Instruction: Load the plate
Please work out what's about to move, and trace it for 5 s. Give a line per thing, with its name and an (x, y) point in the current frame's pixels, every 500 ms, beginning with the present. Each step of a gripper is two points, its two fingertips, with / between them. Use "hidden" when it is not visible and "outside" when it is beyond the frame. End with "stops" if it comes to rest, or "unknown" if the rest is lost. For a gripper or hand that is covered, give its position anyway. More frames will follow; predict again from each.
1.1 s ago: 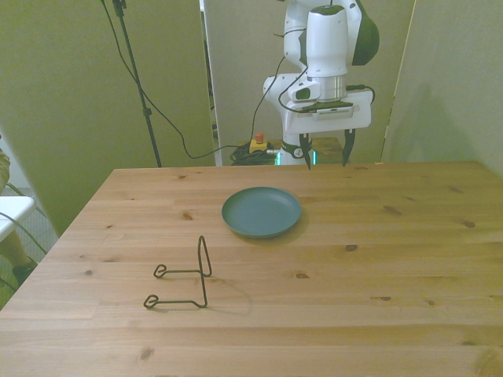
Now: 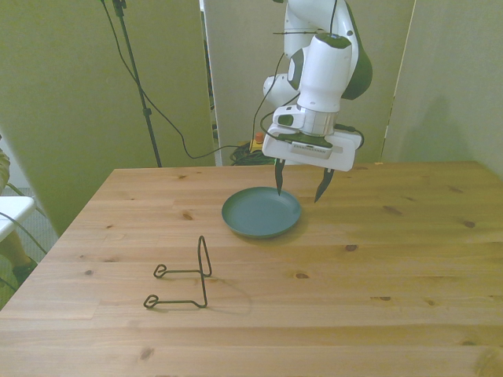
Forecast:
teal plate: (261, 212) (261, 212) (261, 212) (261, 212) (258, 212) (253, 212) (252, 211) (257, 207) (261, 184) (253, 160) (231, 147)
robot gripper: (279, 196)/(315, 202) (281, 204)/(314, 212) (278, 207)/(312, 216) (273, 209)/(305, 220) (277, 213)/(296, 219) (281, 218)/(289, 220) (284, 219)/(288, 220) (292, 205)/(295, 207) (295, 169)/(299, 172) (285, 135)/(291, 138) (262, 115)/(269, 121)

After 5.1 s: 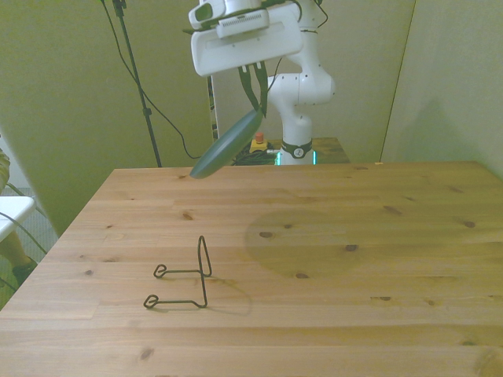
teal plate: (227, 145) (201, 145) (177, 146) (157, 160) (157, 186) (173, 198) (180, 215) (188, 235) (191, 236) (192, 238) (188, 240)
robot gripper: (258, 112)/(265, 118) (227, 105)/(235, 111) (198, 101)/(208, 107) (175, 110)/(186, 116) (171, 132)/(182, 137) (180, 144)/(191, 148) (184, 161)/(196, 164) (189, 183)/(201, 185) (190, 185)/(203, 186) (191, 186)/(204, 188) (188, 189)/(200, 191)

